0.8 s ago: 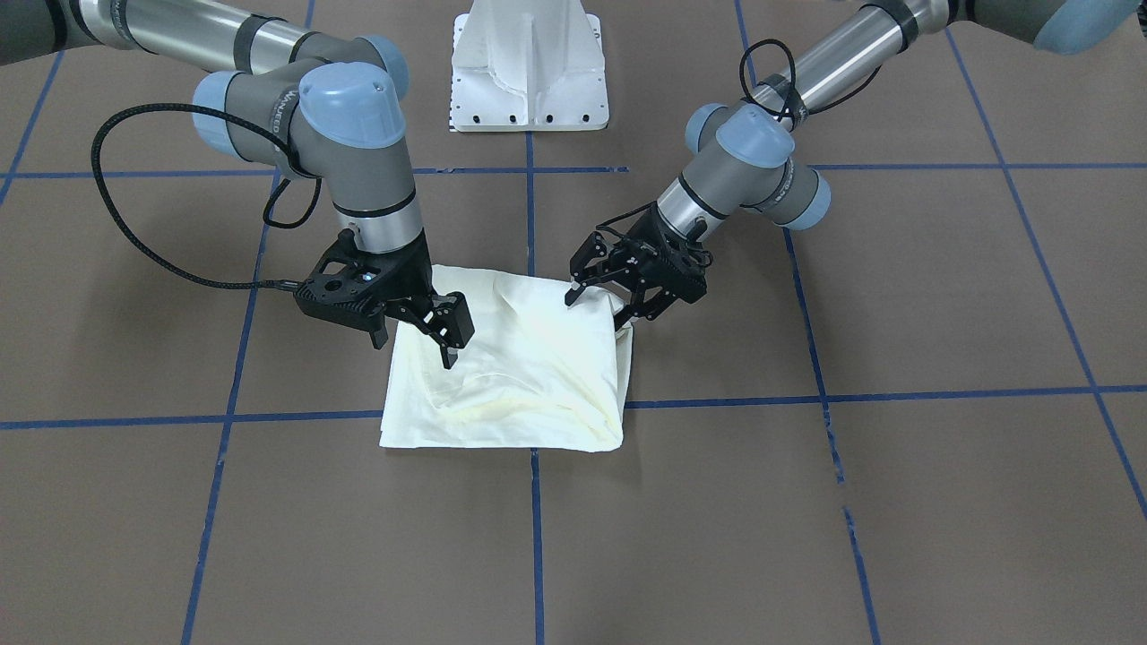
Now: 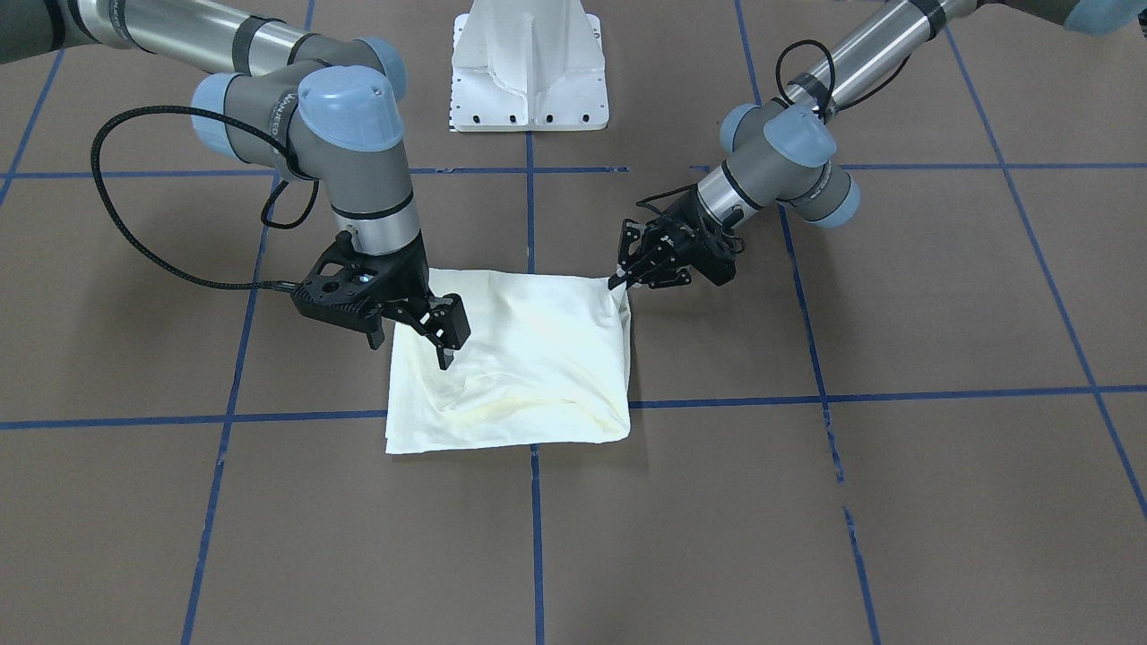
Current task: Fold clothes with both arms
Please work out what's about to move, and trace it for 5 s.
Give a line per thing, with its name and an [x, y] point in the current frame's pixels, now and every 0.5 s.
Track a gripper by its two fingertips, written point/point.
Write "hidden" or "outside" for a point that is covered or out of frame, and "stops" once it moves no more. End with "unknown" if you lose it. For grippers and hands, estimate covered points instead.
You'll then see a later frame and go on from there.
robot's left gripper: [614, 292]/[609, 287] [620, 291]/[618, 289] [652, 301]/[633, 287] [626, 295]/[598, 276] [615, 294]/[587, 278] [618, 300]/[590, 286] [617, 297]/[588, 283] [656, 310]/[605, 289] [812, 293]/[739, 275] outside/[1055, 249] outside
robot's right gripper: [446, 365]/[382, 347] [446, 365]/[383, 347] [447, 365]/[383, 348] [447, 365]/[384, 347] [447, 365]/[384, 347] [446, 365]/[383, 347] [447, 364]/[384, 346] [414, 369]/[345, 356] [217, 358]/[126, 357] outside outside

